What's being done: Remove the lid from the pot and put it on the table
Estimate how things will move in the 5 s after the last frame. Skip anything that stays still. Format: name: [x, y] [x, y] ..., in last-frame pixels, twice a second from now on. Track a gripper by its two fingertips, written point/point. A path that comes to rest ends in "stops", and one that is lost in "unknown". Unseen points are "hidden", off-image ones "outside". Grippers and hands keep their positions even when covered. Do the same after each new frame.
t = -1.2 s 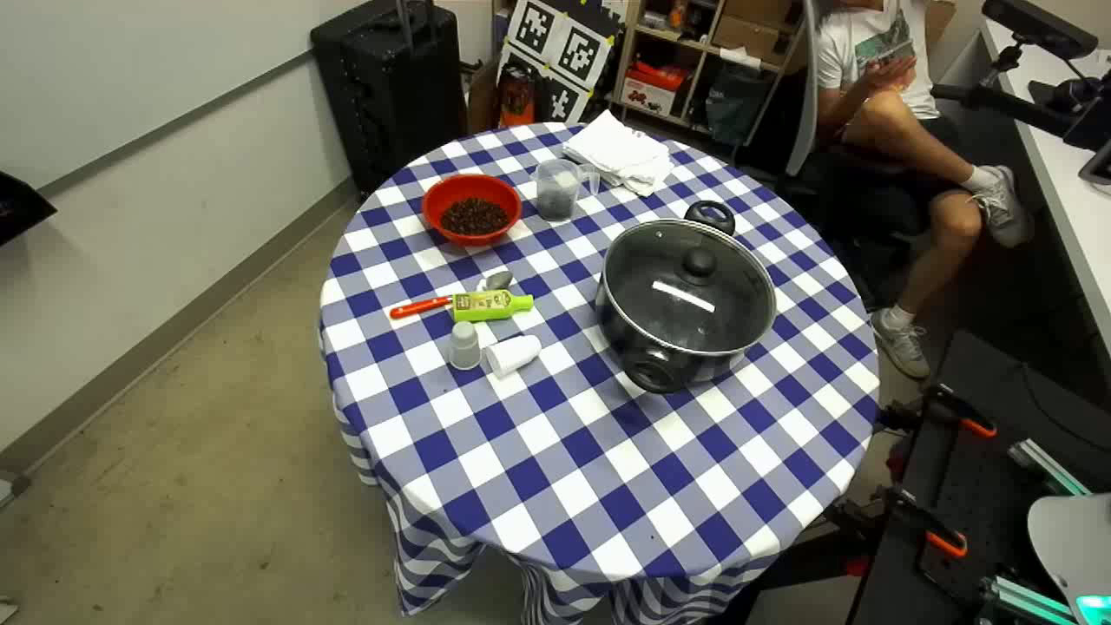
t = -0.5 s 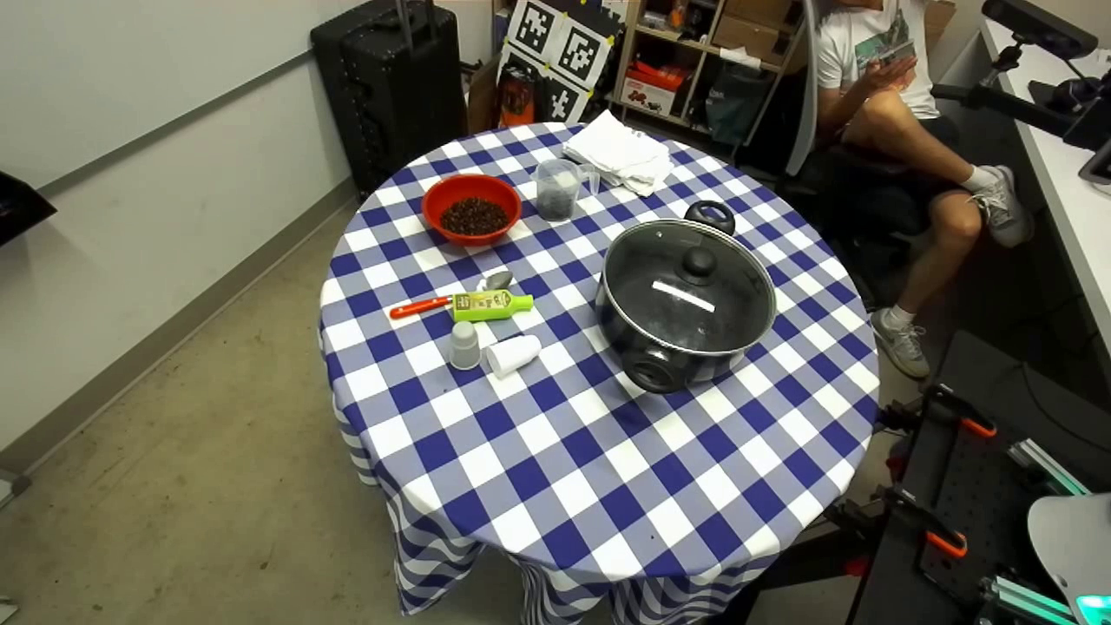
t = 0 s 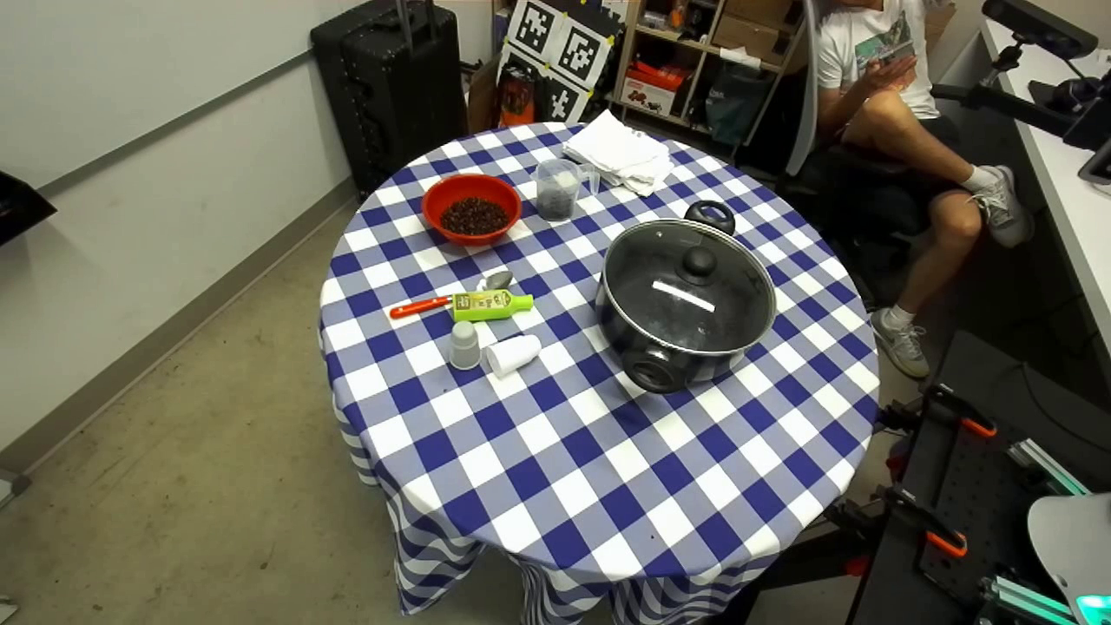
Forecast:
gripper: [1074, 144]/[1086, 177] [1031, 165]/[1046, 197] [866, 163]/[861, 199] [725, 193]/[717, 225] [692, 202]/[689, 231] [690, 239]/[687, 271] [717, 246]/[701, 281] [729, 244]/[706, 279] [721, 236]/[695, 270] [716, 235]/[689, 269] [710, 247]/[691, 271]

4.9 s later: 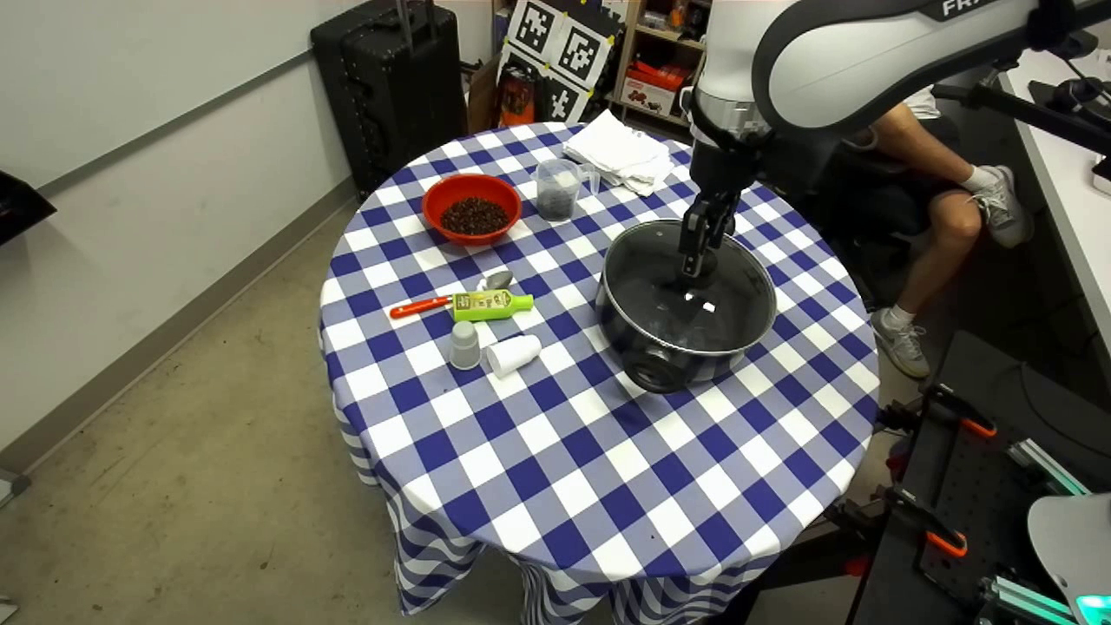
glass lid with black knob: [689, 286] [687, 283] [682, 258] [711, 204] [804, 243] [870, 286] [885, 309] [866, 303] [819, 299] [801, 302] [797, 310]
gripper: [712, 245]/[690, 271] [703, 255]/[690, 271] [695, 225]/[687, 241] [730, 167]/[726, 186] [822, 211]/[811, 226] [903, 260]/[883, 267] [912, 290]/[886, 290] [893, 288]/[869, 284] [844, 282]/[823, 280] [821, 285]/[801, 284] [815, 299]/[789, 298]

